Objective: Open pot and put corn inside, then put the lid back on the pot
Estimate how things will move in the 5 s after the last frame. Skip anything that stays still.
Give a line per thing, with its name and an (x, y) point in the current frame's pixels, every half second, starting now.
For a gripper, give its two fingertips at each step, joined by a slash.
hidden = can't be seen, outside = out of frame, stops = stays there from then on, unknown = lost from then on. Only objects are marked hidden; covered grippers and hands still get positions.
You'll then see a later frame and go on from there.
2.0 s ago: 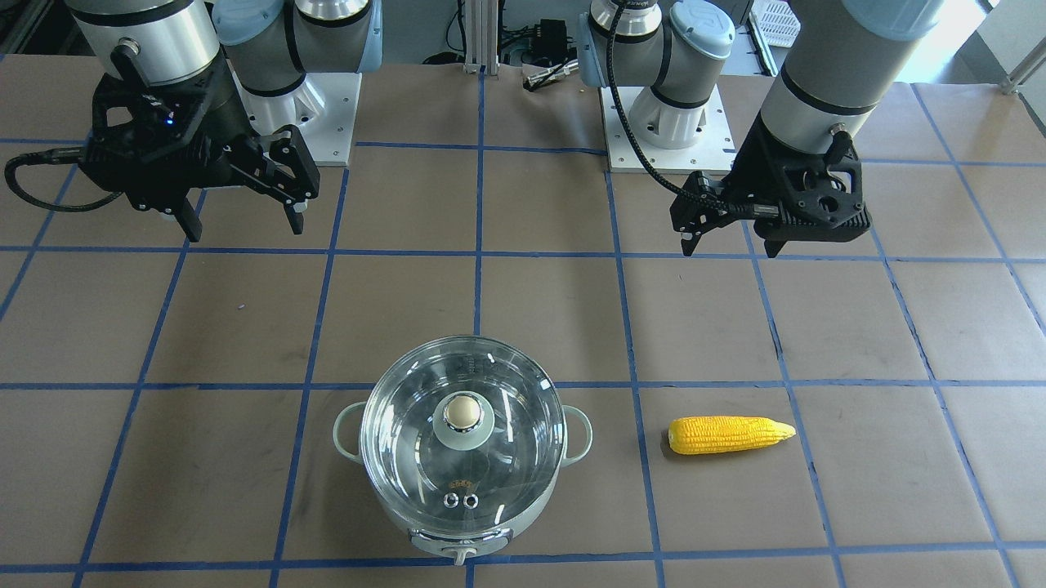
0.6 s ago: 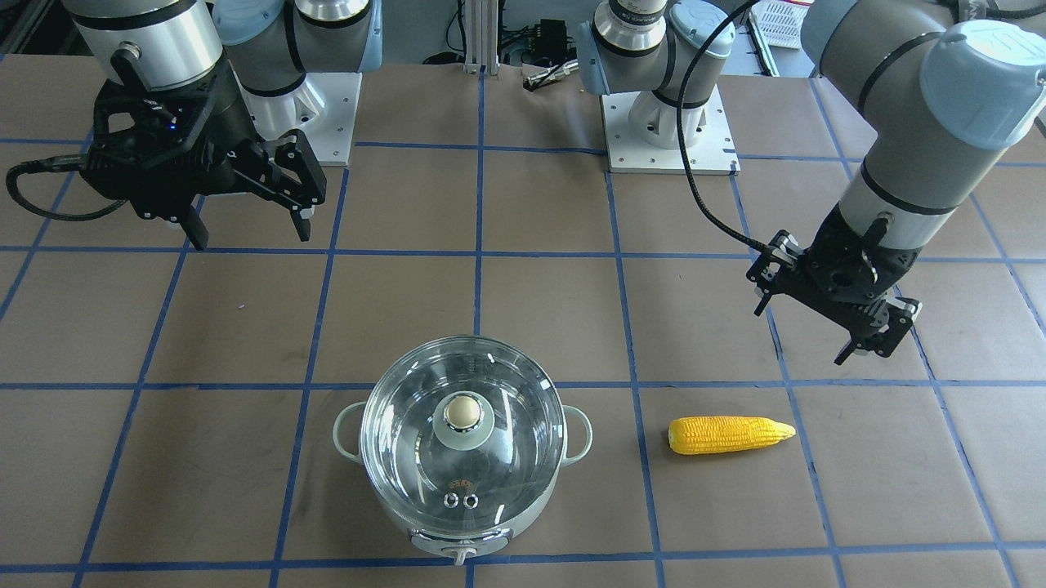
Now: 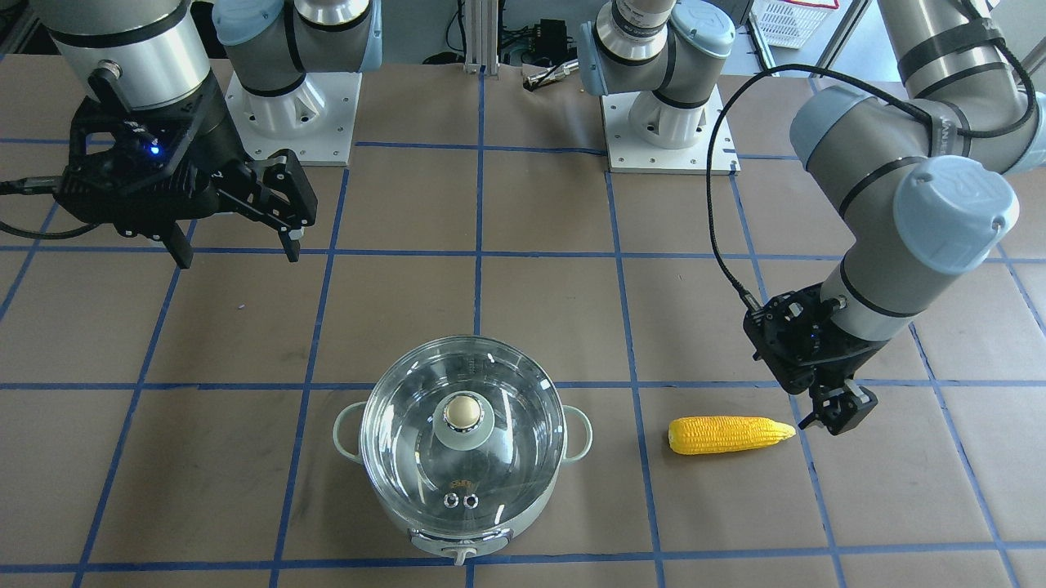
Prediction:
yellow corn cob: (729, 434) (729, 434) (729, 434) (729, 434) (729, 434) (736, 431) (745, 427) (756, 421) (780, 411) (777, 406) (743, 407)
glass pot lid with knob: (463, 431) (463, 431) (463, 431) (463, 431) (463, 431) (463, 431) (463, 431) (463, 431) (463, 431) (441, 409) (393, 361)
robot's left gripper: (805, 422)/(762, 360) (774, 438)/(754, 373) (756, 443)/(742, 380) (742, 446)/(731, 385) (740, 450)/(730, 390) (735, 450)/(725, 391) (736, 452)/(728, 404) (769, 433)/(762, 405) (799, 417)/(791, 395) (796, 416)/(786, 395) (778, 416)/(767, 395)
robot's right gripper: (293, 260)/(194, 265) (293, 261)/(194, 266) (293, 261)/(193, 266) (314, 289)/(216, 291) (440, 366)/(352, 359) (478, 445)/(399, 440) (495, 443)/(419, 441) (491, 432)/(429, 430) (487, 430)/(435, 429) (481, 430)/(440, 429) (457, 405)/(413, 405)

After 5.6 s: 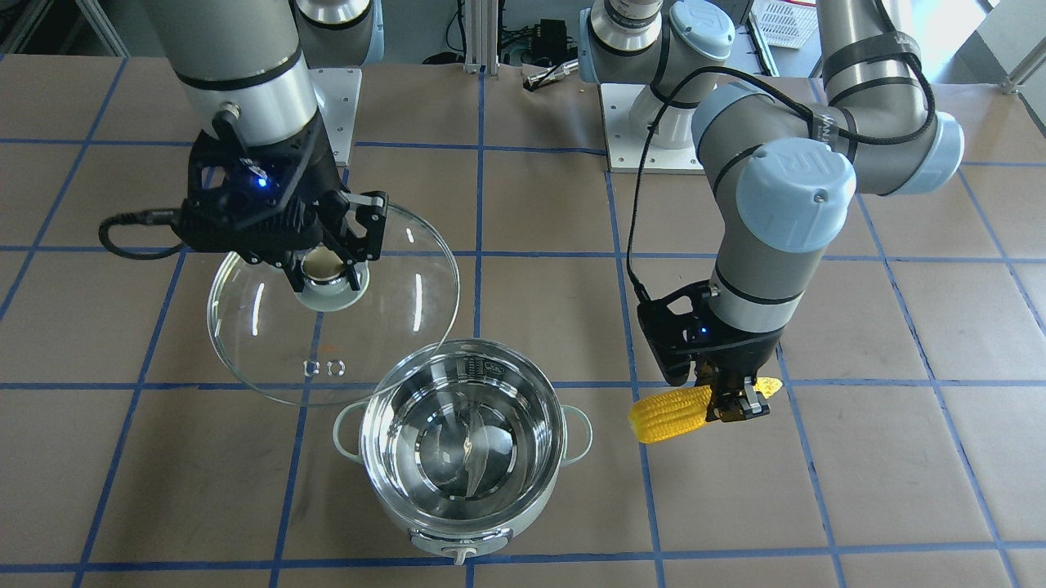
yellow corn cob: (701, 408) (605, 409) (528, 411) (494, 414) (463, 416) (461, 428) (459, 448) (458, 459) stops
glass pot lid with knob: (333, 302) (304, 272) (282, 250) (281, 250) (279, 250) (280, 252) (281, 256) (309, 287) (378, 357) (436, 415) (447, 425)
robot's left gripper: (686, 416)/(675, 395) (601, 419)/(593, 399) (526, 428)/(523, 408) (480, 433)/(480, 413) (470, 433)/(470, 413) (473, 443)/(472, 393) (487, 438)/(474, 381) (630, 451)/(575, 396) (764, 372)/(680, 337) (760, 275)/(677, 265) (751, 259)/(671, 255)
robot's right gripper: (341, 263)/(291, 265) (308, 234)/(258, 237) (305, 233)/(255, 237) (304, 234)/(253, 238) (304, 233)/(253, 237) (304, 233)/(253, 237) (304, 233)/(253, 237) (305, 271)/(253, 273) (388, 354)/(338, 354) (461, 407)/(416, 407) (473, 422)/(431, 421)

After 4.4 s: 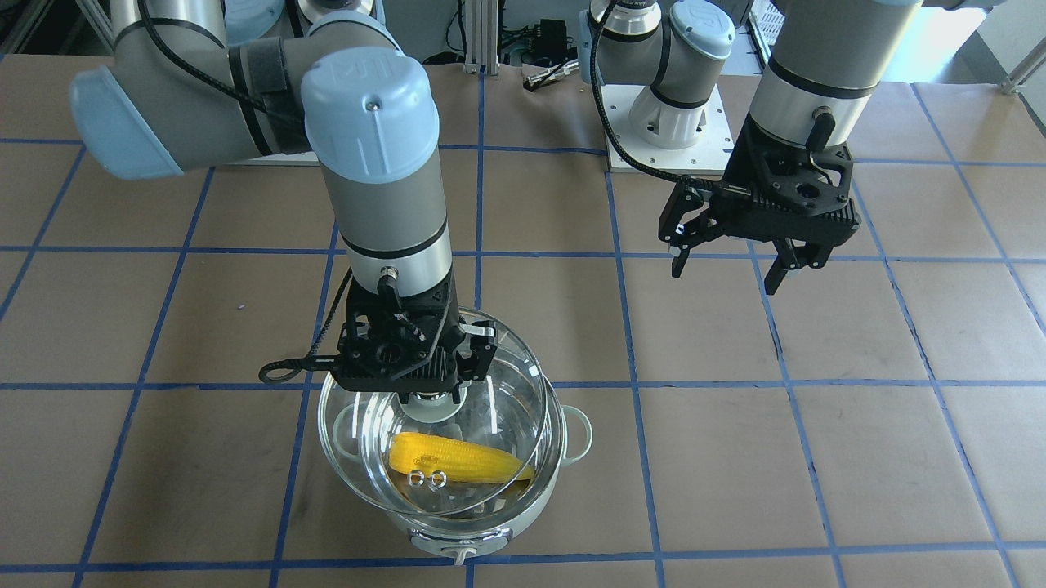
glass pot lid with knob: (433, 413) (445, 423) (456, 433) (456, 435) (456, 437) stops
robot's left gripper: (763, 290)/(678, 275) (753, 258)/(673, 253) (746, 263)/(668, 258) stops
robot's right gripper: (452, 399)/(406, 399) (471, 421)/(429, 419) (475, 426)/(433, 425) (486, 428)/(444, 428) (479, 429)/(439, 428) stops

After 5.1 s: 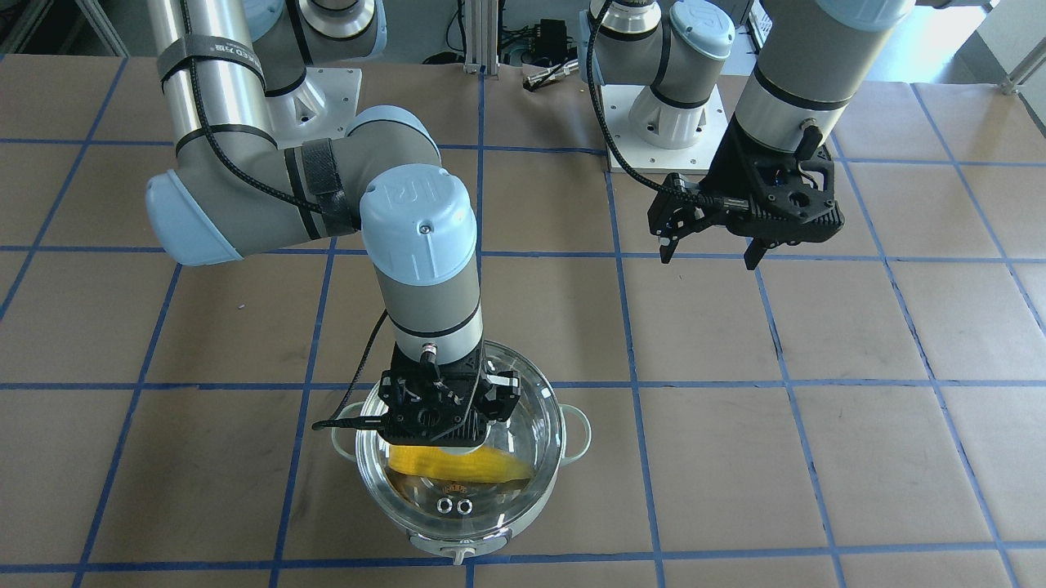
robot's right gripper: (478, 435)/(437, 434) (478, 435)/(437, 434) (476, 430)/(436, 429) (476, 423)/(436, 421) (479, 425)/(439, 424) (479, 426)/(438, 424) (478, 426)/(438, 425) (484, 417)/(422, 416) (424, 337)/(339, 337) (325, 242)/(235, 243) (307, 221)/(216, 223)

